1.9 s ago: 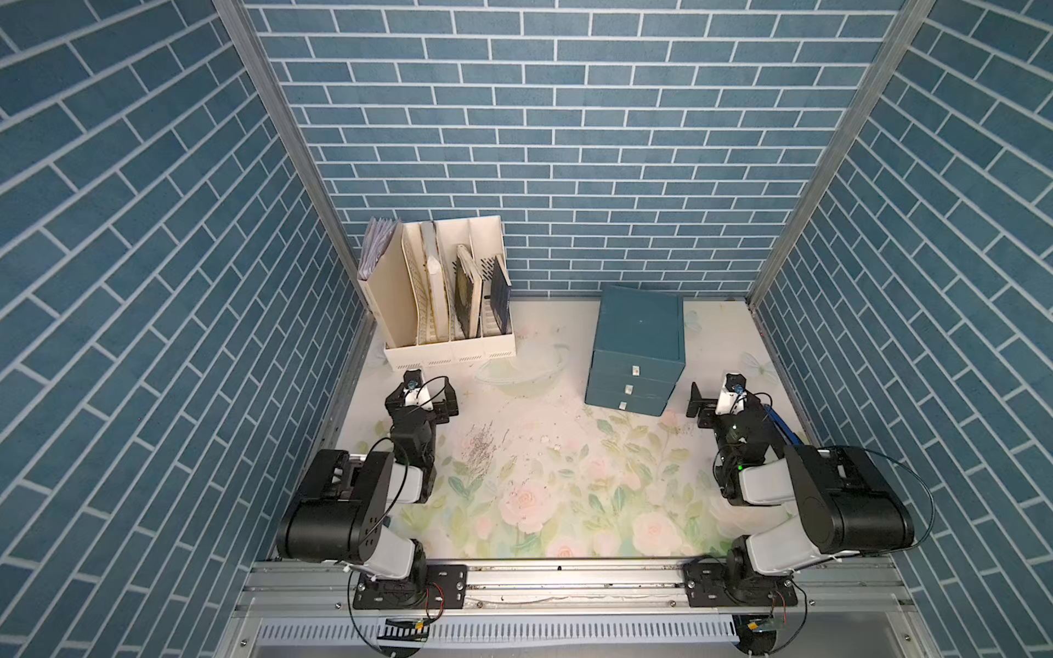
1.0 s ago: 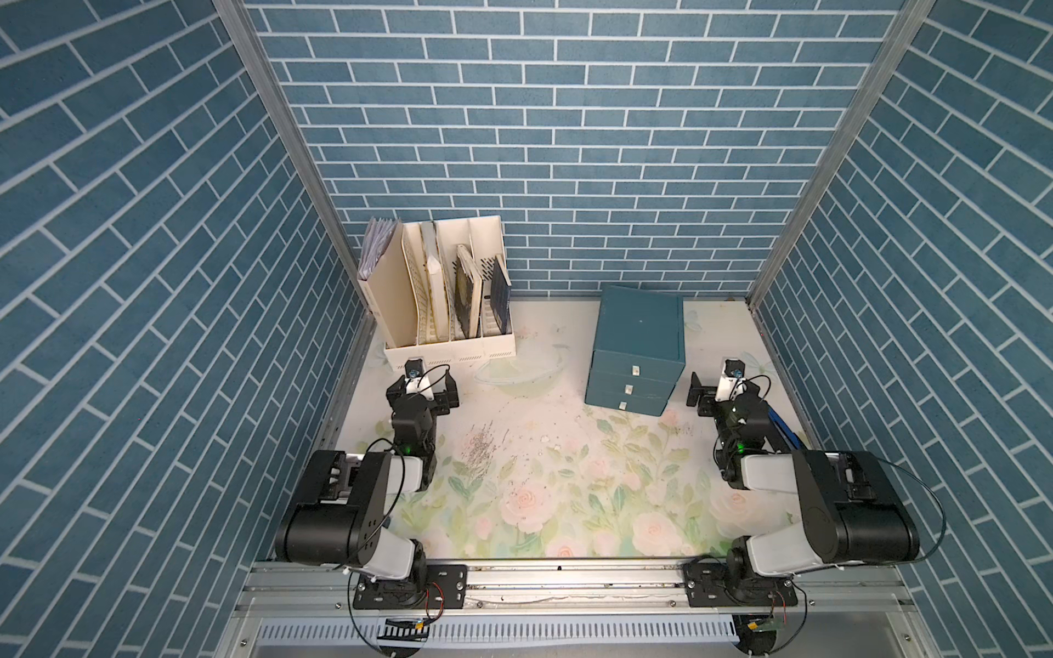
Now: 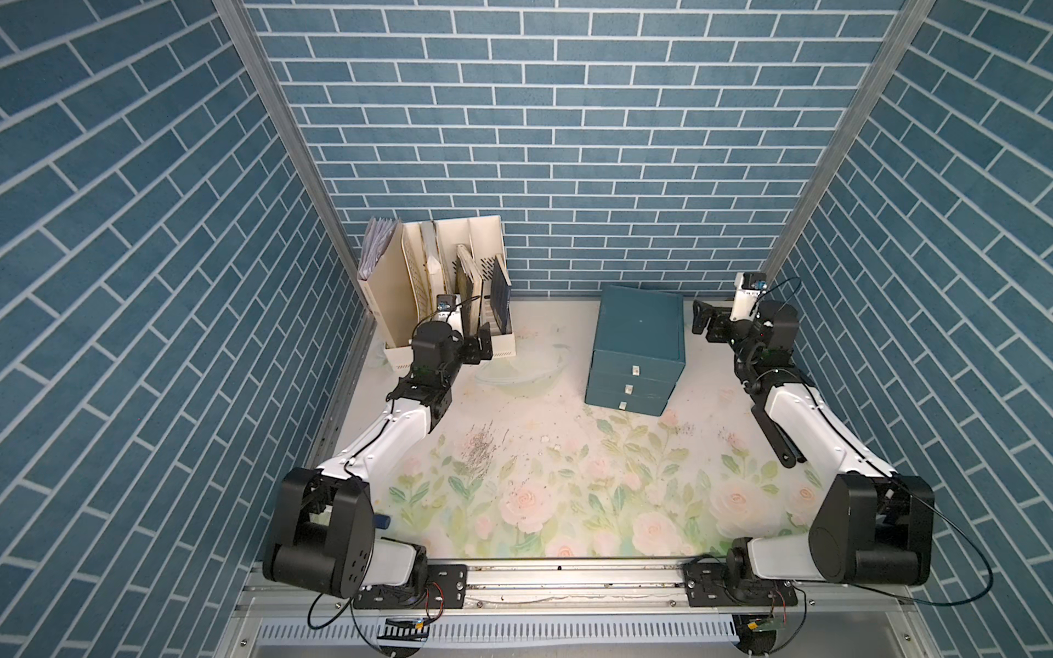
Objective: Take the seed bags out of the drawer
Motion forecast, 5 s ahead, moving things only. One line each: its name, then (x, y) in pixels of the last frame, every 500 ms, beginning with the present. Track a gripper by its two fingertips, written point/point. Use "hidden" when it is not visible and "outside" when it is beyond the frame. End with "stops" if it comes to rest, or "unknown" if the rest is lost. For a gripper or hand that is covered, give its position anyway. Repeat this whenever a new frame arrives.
teal drawer cabinet: (635, 349) (635, 349) (635, 349) (604, 349) (575, 353) stops
teal drawer with pull tab: (635, 362) (635, 362) (635, 362) (608, 362) (584, 366) stops
teal drawer with pull tab: (629, 385) (629, 385) (629, 385) (604, 385) (582, 389) stops
left gripper: (433, 326)/(487, 324) (492, 322)/(517, 321) (513, 327)/(526, 327) (526, 331)/(536, 331) (529, 331)/(539, 331) (536, 335)/(546, 336) (551, 340)/(561, 342) stops
right gripper: (696, 304)/(745, 311) (666, 311)/(689, 304) (648, 321)/(665, 313) (613, 319)/(629, 310) (582, 322)/(598, 311) (586, 320)/(601, 310) (598, 352)/(612, 341) (585, 391)/(597, 380) (581, 385)/(594, 373) (581, 377)/(596, 368) (587, 370)/(597, 365)

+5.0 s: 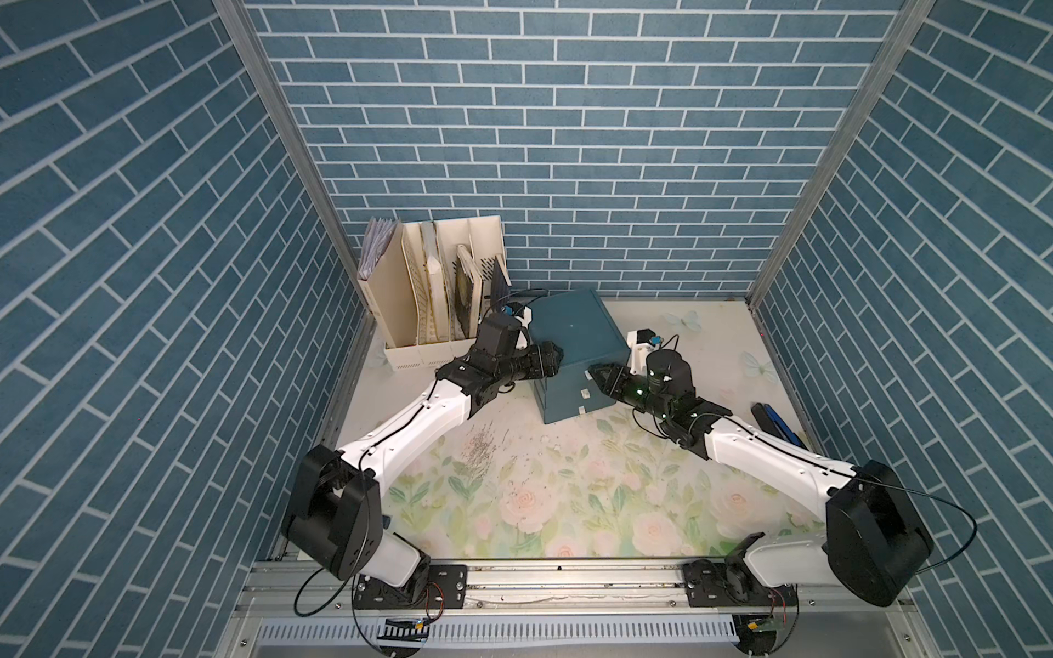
teal drawer with pull tab: (584, 368) (584, 368) (585, 371) (585, 375) (587, 382) (587, 390) (589, 397) (592, 402) stops
green seed bag: hidden hidden hidden hidden (575, 362) (577, 377) (579, 388) (580, 395) stops
right gripper: (587, 370)/(597, 365) (586, 374)/(592, 371) (587, 379)/(592, 376) (589, 384)/(593, 380) (593, 395)/(596, 392) (595, 413)/(599, 410) (598, 427)/(602, 423) (599, 437)/(602, 434) (597, 442)/(604, 436) (599, 421)/(608, 408) (592, 383)/(603, 367)

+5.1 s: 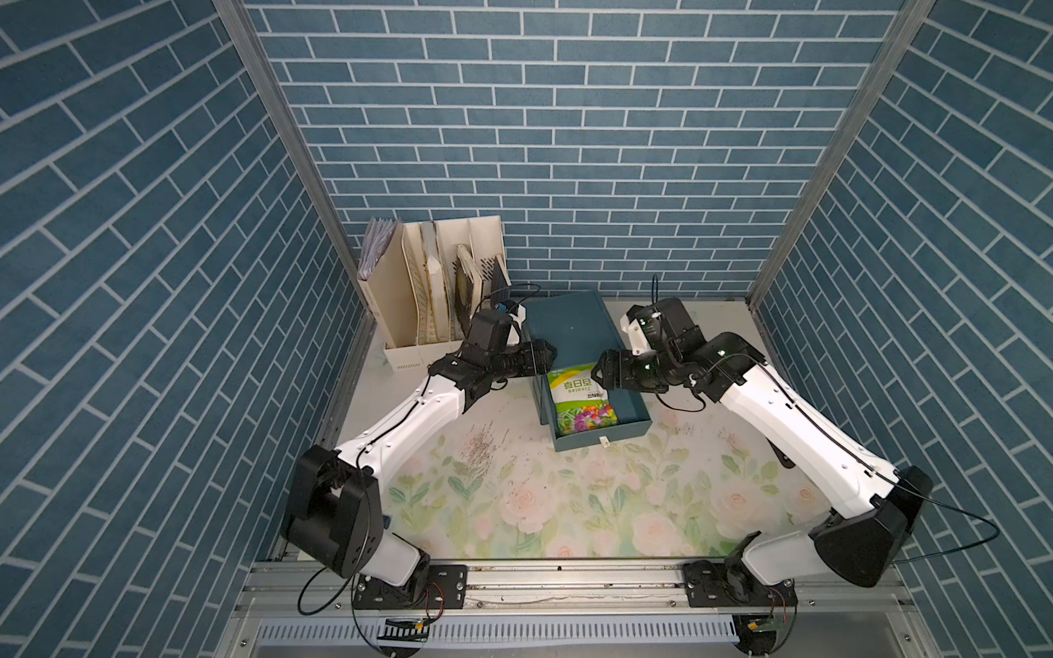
right gripper: (591, 375)/(602, 359) (587, 387)/(596, 369) (583, 391)/(591, 373) (577, 394)/(583, 378) (574, 392)/(579, 385) (581, 392)/(582, 387) (581, 392)/(582, 387) (582, 392)/(584, 387) (585, 389)/(587, 384) (590, 387)/(591, 382) (609, 391)/(611, 386)

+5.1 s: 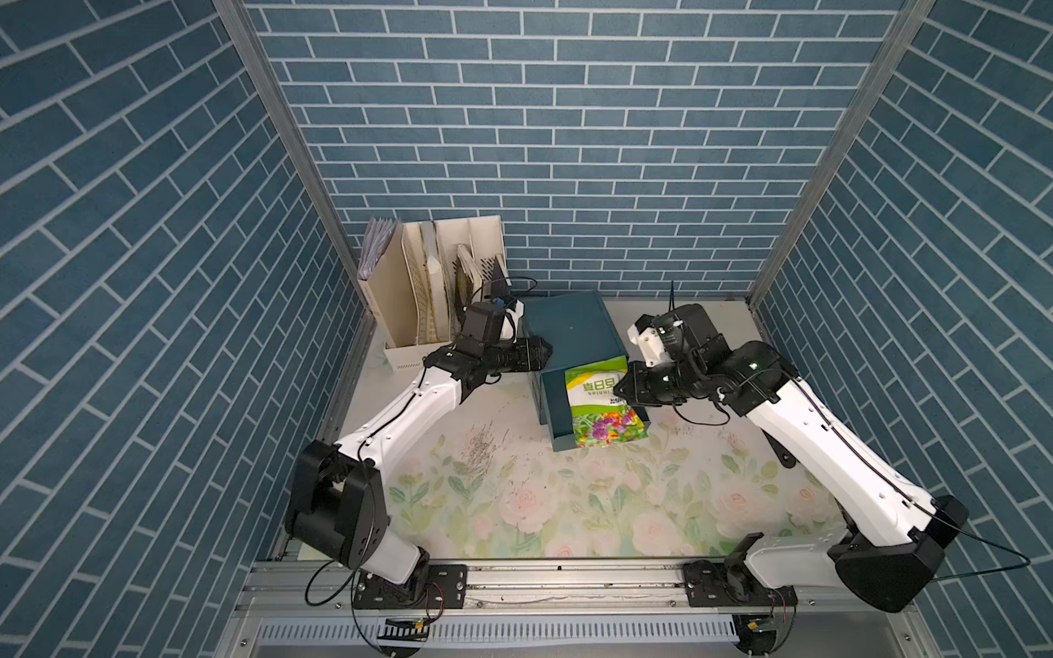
green seed bag: (604, 401) (656, 376) (688, 360) (681, 366) stops
right gripper: (614, 392)/(615, 387) (669, 370)/(670, 365) (700, 354)/(702, 349) (688, 357)/(689, 352) (685, 362)/(689, 350) (688, 357)/(694, 339) (673, 354)/(681, 336) (636, 370)/(644, 353) (594, 413)/(603, 396) (578, 450)/(584, 435) (577, 455)/(582, 441)

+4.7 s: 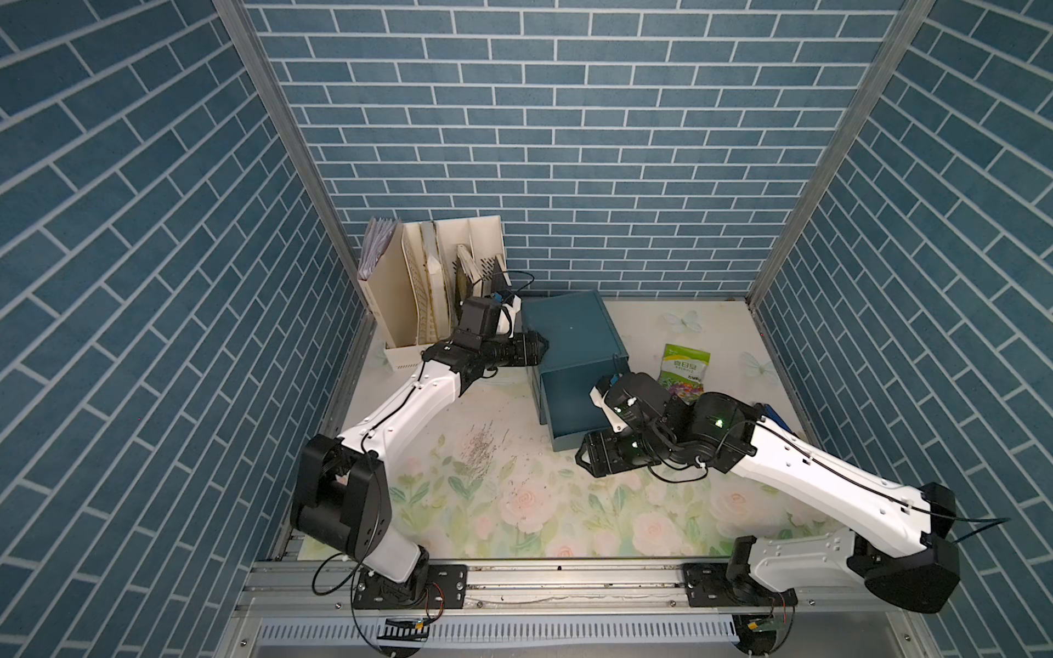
teal drawer with pull tab: (592, 405) (592, 403) (592, 399) (589, 390) (586, 380) (584, 372) stops
right gripper: (577, 462)/(582, 447) (577, 450)/(582, 436) (576, 438)/(580, 425) (567, 425)/(572, 414) (564, 410)/(569, 398) (558, 396)/(564, 385) (562, 406)/(569, 395) (567, 415)/(574, 405) (573, 415)/(582, 406) (577, 404)/(589, 397) (576, 401)/(588, 395)

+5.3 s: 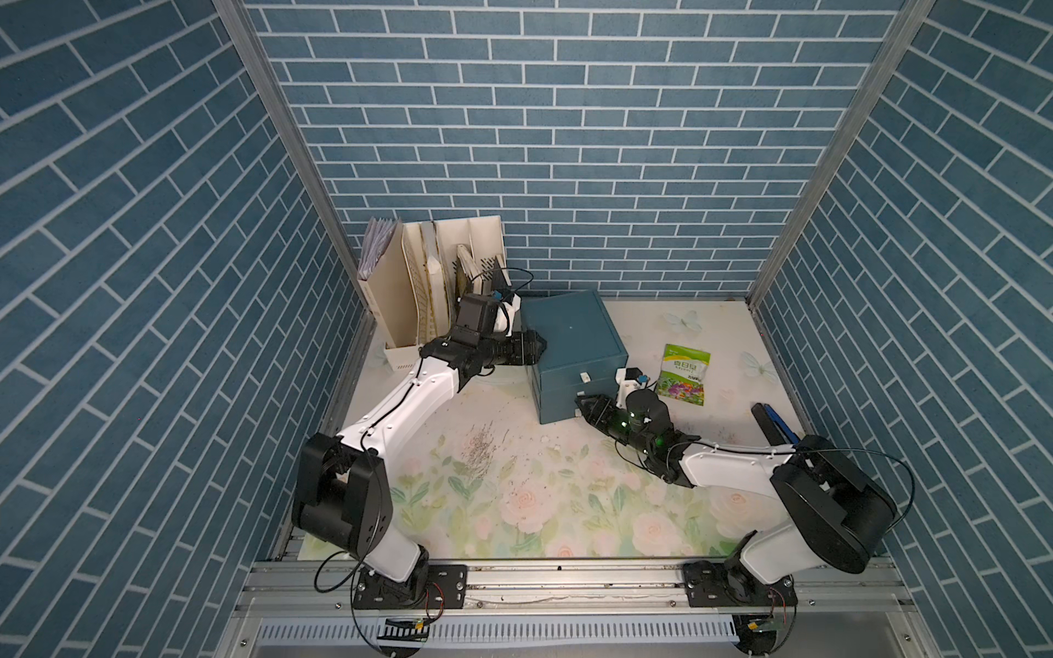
teal drawer with pull tab: (579, 392) (579, 392) (579, 392) (579, 393) (579, 400) (580, 409) (582, 416) (584, 422) stops
pink flower seed bag: hidden hidden hidden hidden (571, 383) (574, 394) (576, 405) (579, 416) (581, 424) stops
right gripper: (576, 400)/(587, 395) (577, 400)/(584, 396) (579, 400)/(582, 396) (581, 403)/(584, 400) (581, 419)/(584, 416) (583, 437)/(587, 434) (586, 451)/(590, 447) (589, 464)/(593, 459) (590, 471)/(596, 466) (589, 459)/(598, 450) (587, 449)/(599, 438)

